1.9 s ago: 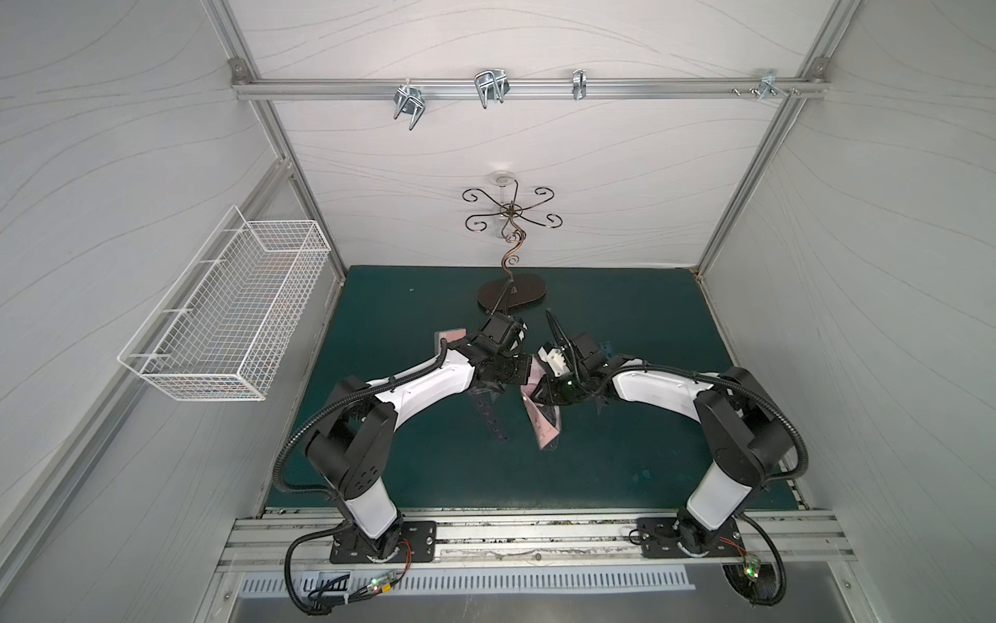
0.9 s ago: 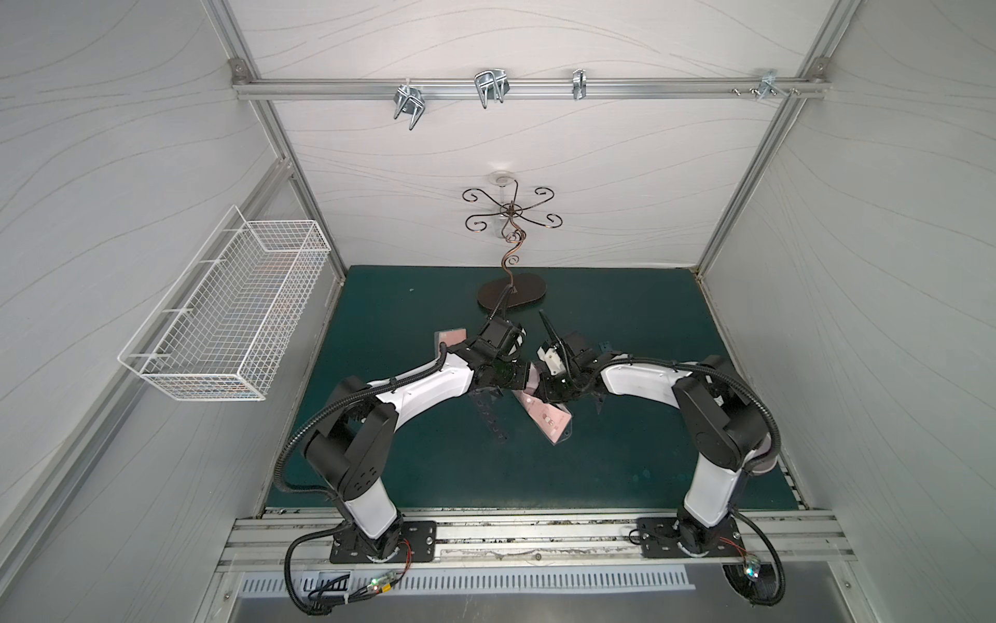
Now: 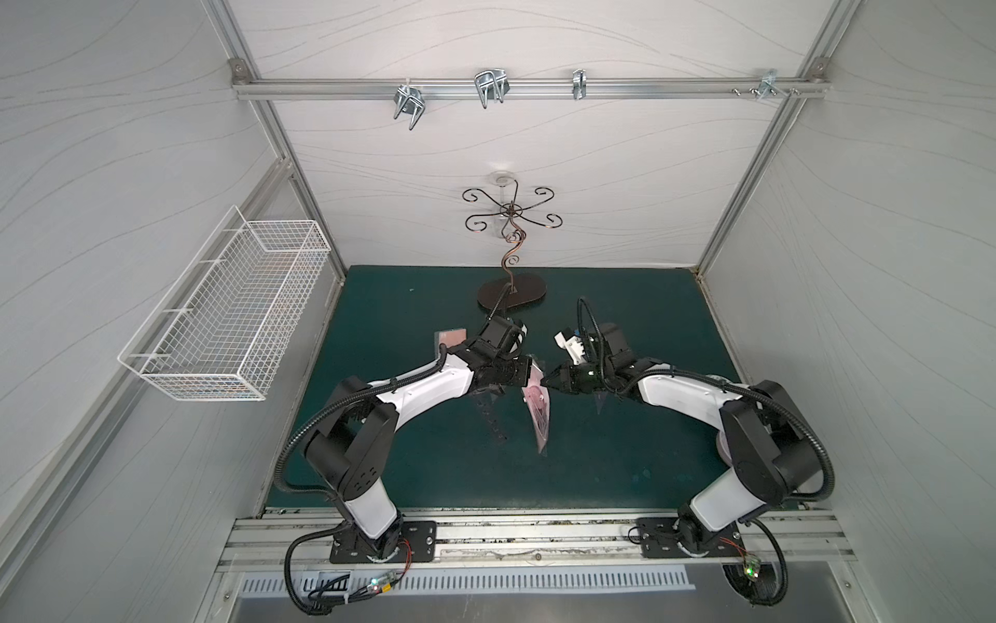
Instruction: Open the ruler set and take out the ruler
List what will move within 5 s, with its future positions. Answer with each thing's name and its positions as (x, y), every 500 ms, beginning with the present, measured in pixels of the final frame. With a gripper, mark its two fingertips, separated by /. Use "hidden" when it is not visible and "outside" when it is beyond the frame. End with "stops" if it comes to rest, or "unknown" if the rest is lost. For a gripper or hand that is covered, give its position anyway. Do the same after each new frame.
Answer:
right gripper: (542, 380)/(543, 385) (528, 385)/(529, 389) (531, 390)/(534, 396) (531, 397)/(535, 403) (529, 390)/(532, 395) (534, 388)/(536, 392) (538, 387)/(540, 391) (538, 384)/(540, 389) (531, 391)/(533, 396) (539, 389)/(540, 396) (540, 389)/(542, 395)

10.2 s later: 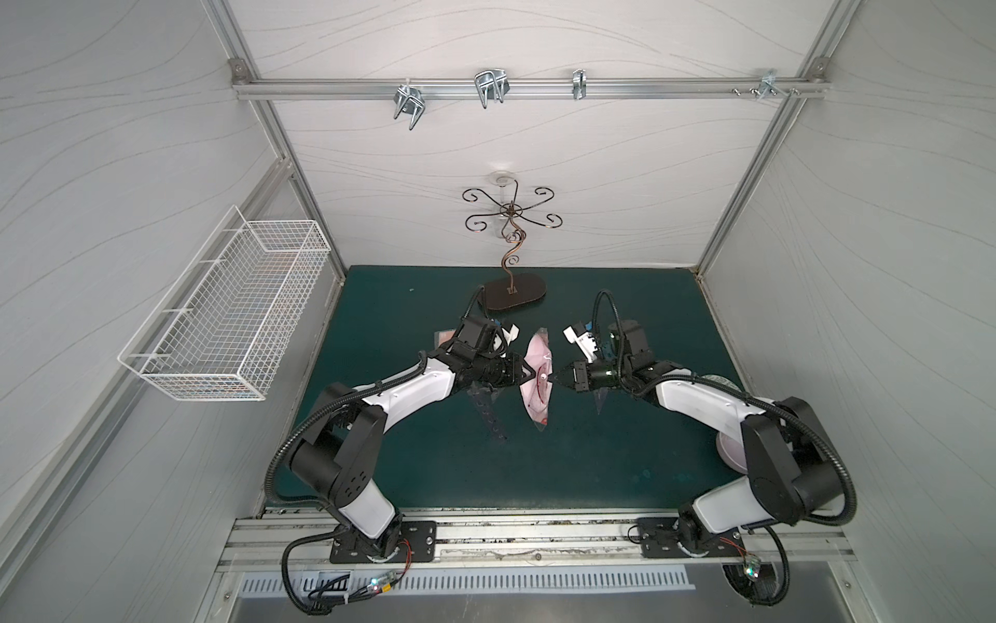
pink ruler set pouch: (537, 378) (539, 378) (543, 377) (554, 373) (581, 361) (600, 350) (597, 350) (562, 364) (551, 369) stops
clear wide stencil ruler: (537, 378) (539, 378) (543, 377) (545, 373) (537, 364) (549, 375) (566, 387) stops
left gripper: (535, 371)/(535, 377) (540, 373)/(540, 380) (544, 375)/(544, 381) (544, 373)/(544, 378) (538, 365)/(538, 370) (549, 370)/(549, 375) (565, 369)/(564, 375) (544, 362)/(544, 374) (545, 366)/(543, 378) (548, 368)/(547, 378) (557, 374)/(556, 382)
right gripper: (548, 375)/(548, 380) (549, 374)/(549, 379) (551, 374)/(551, 378) (561, 372)/(562, 377) (584, 361)/(585, 365) (603, 349)/(603, 354) (600, 350)/(600, 355) (566, 364)/(566, 369) (554, 369)/(554, 374) stops

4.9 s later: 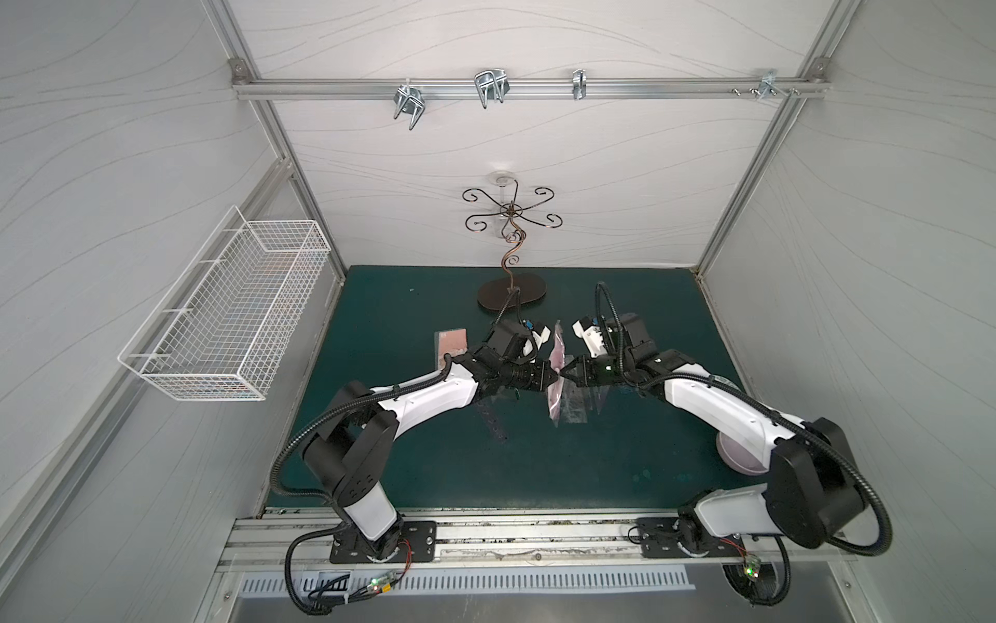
left gripper: (559, 374)/(557, 382) (549, 377)/(549, 383) (549, 369)/(548, 378) (548, 364)/(547, 373) (547, 359)/(546, 367) (547, 355)/(545, 362) (549, 352)/(549, 360) (560, 354)/(559, 362) (565, 356)/(563, 364) (555, 348)/(555, 360) (538, 335)/(540, 354)

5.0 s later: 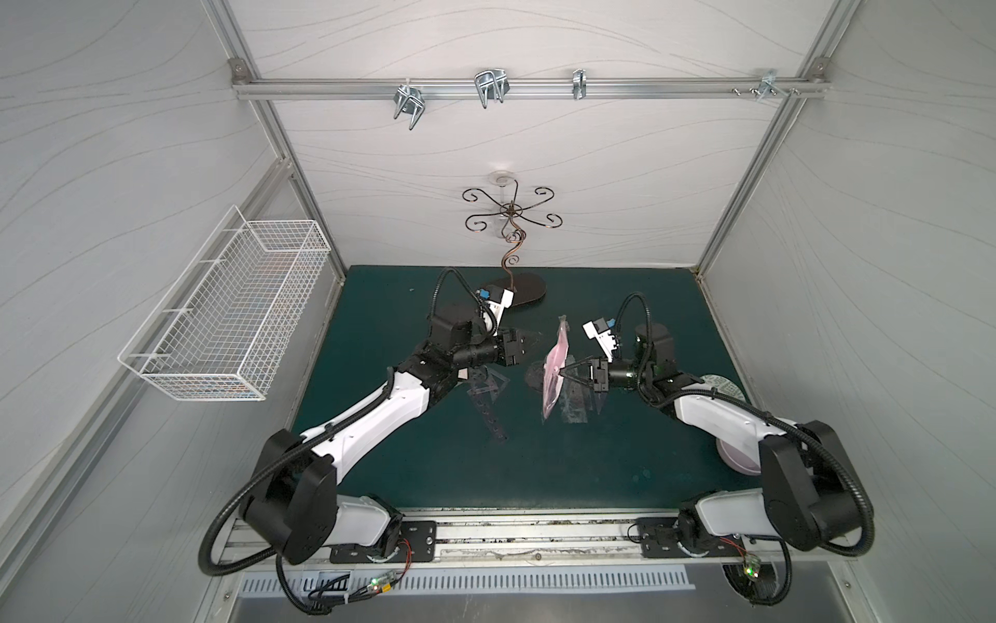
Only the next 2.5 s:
pink ruler set pouch: (556, 368) (563, 338) (565, 322) stops
left gripper: (538, 335)/(540, 354) (504, 356)/(504, 375) (478, 366)/(478, 384) (464, 358)/(465, 375) (425, 350)/(426, 366) (408, 366)/(409, 380)
right gripper: (559, 369)/(559, 374) (566, 340)/(567, 345) (570, 324)/(574, 331) (568, 327)/(576, 341) (621, 318)/(621, 333) (640, 360)/(640, 375)

